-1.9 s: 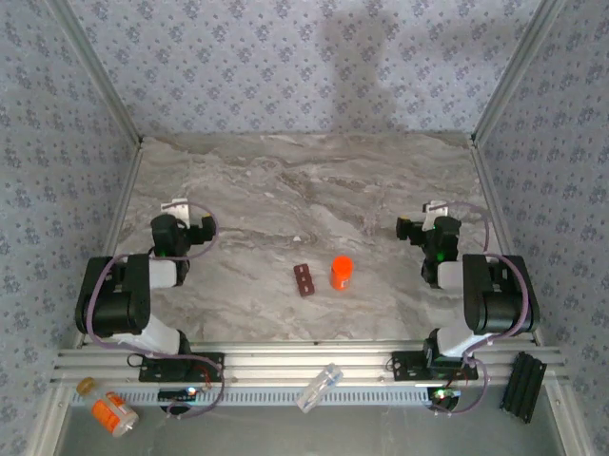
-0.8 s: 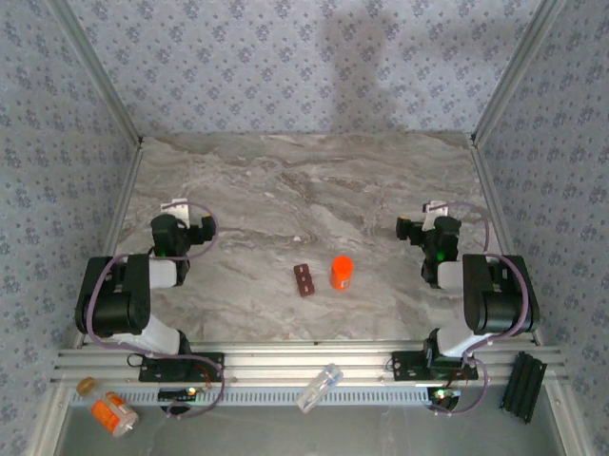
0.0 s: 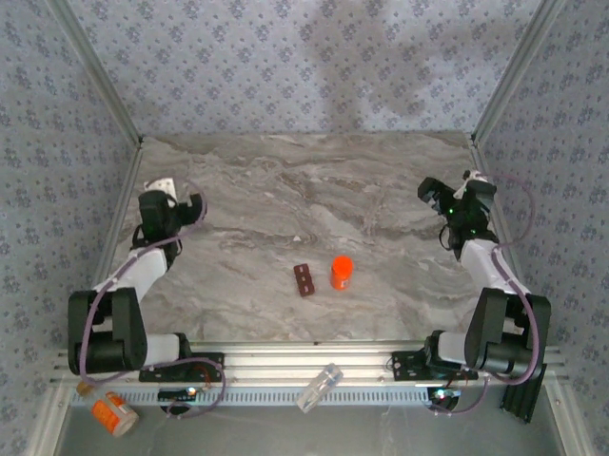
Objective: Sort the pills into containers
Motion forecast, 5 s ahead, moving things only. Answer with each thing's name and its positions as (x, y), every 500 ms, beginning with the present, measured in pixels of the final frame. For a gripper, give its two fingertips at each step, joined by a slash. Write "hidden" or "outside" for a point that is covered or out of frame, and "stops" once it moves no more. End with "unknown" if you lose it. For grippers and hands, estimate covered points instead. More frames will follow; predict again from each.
dark red pill organizer: (304, 279) (304, 279) hidden hidden hidden hidden hidden (272, 272) (272, 273) (272, 280) (272, 282)
robot's left gripper: (164, 201)/(197, 195) (192, 201)/(223, 190) (191, 206)/(222, 194) (191, 207)/(222, 194) (181, 205)/(213, 192) (177, 205)/(208, 191) (170, 201)/(200, 186) (172, 204)/(202, 188) stops
robot's right gripper: (427, 183)/(453, 199) (323, 213)/(353, 210) (286, 292)/(315, 279) (283, 288)/(312, 277) (286, 293)/(316, 283) (257, 292)/(286, 283) (240, 284)/(268, 275) (260, 250)/(287, 244) (256, 259)/(281, 252) (258, 280)/(281, 271) (255, 292)/(279, 279)

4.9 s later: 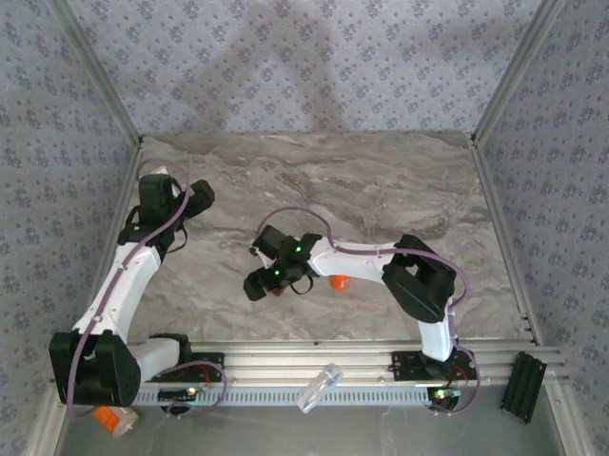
dark red pill organizer: (272, 282) hidden (282, 280) (278, 283) (275, 285) (274, 286) (274, 286) (277, 280) (287, 243) (289, 219) (284, 216)
robot's left gripper: (175, 206)/(204, 189) (175, 206)/(204, 189) (175, 206)/(204, 189) (175, 206)/(204, 189) (175, 206)/(204, 189) (175, 206)/(204, 189) (176, 207)/(204, 189) (179, 207)/(207, 189) (213, 211)/(230, 191) (251, 212)/(259, 189) (265, 213)/(273, 190)
robot's right gripper: (252, 292)/(276, 280) (265, 295)/(286, 274) (272, 285)/(292, 265) (273, 296)/(290, 278) (275, 300)/(290, 285) (277, 297)/(290, 284) (278, 298)/(291, 285) (280, 295)/(290, 287) (287, 253)/(298, 248) (287, 234)/(298, 231) (282, 229)/(292, 226)

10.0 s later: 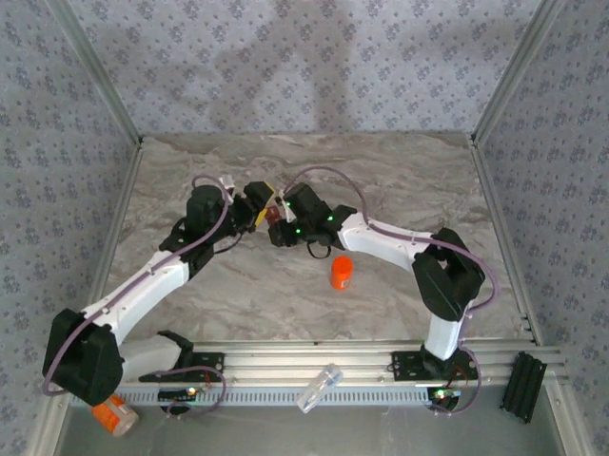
dark red pill organizer: (276, 220) (280, 228) (279, 226) (279, 225) (279, 226) (278, 229) (275, 247) (276, 259) (279, 260) stops
robot's left gripper: (266, 208)/(274, 190) (261, 212)/(269, 195) (264, 219)/(273, 201) (266, 218)/(274, 200) (269, 217)/(277, 199) (273, 207)/(278, 189) (227, 210)/(236, 187) (222, 218)/(235, 194) (223, 219)/(237, 194) (223, 221)/(238, 196) (223, 244)/(247, 225)
robot's right gripper: (274, 235)/(284, 232) (278, 242)/(289, 239) (278, 239)/(289, 236) (276, 241)/(287, 237) (277, 241)/(287, 238) (277, 243)/(287, 240) (280, 261)/(289, 254) (285, 282)/(295, 268) (290, 281)/(303, 260) (301, 264)/(316, 245) (297, 240)/(320, 233)

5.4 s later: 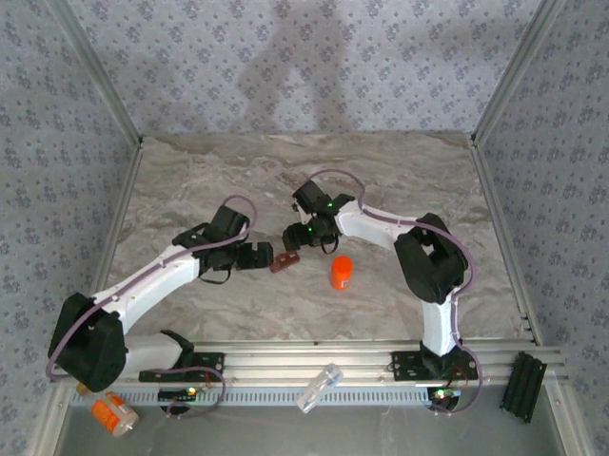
robot's left gripper: (235, 260)/(267, 257) (242, 266)/(275, 274) (243, 264)/(275, 273) (244, 260)/(276, 269) (234, 254)/(267, 260) (235, 243)/(268, 248) (233, 239)/(267, 243) (231, 265)/(264, 268) (234, 269)/(266, 273) (230, 255)/(263, 257) (232, 245)/(264, 248)

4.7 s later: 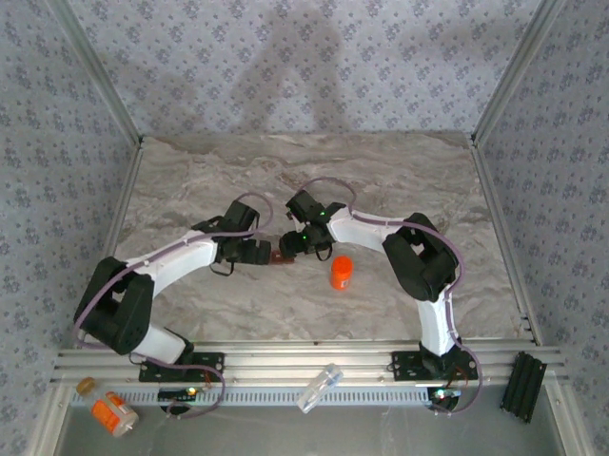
robot's left gripper: (230, 251)/(262, 254) (233, 243)/(265, 246) (232, 243)/(264, 245) (232, 242)/(263, 243) (236, 226)/(268, 224) (241, 246)/(270, 242) (256, 249)/(283, 244) (262, 256)/(290, 251) (265, 259)/(293, 255) (273, 256)/(302, 253) (292, 261)/(321, 259)
robot's right gripper: (287, 253)/(308, 248) (286, 253)/(307, 248) (285, 253)/(305, 247) (284, 253)/(304, 247) (284, 249)/(306, 243) (315, 225)/(338, 221) (353, 238)/(378, 240) (358, 239)/(382, 242) (357, 240)/(381, 243) (358, 240)/(387, 245) (368, 237)/(400, 243)

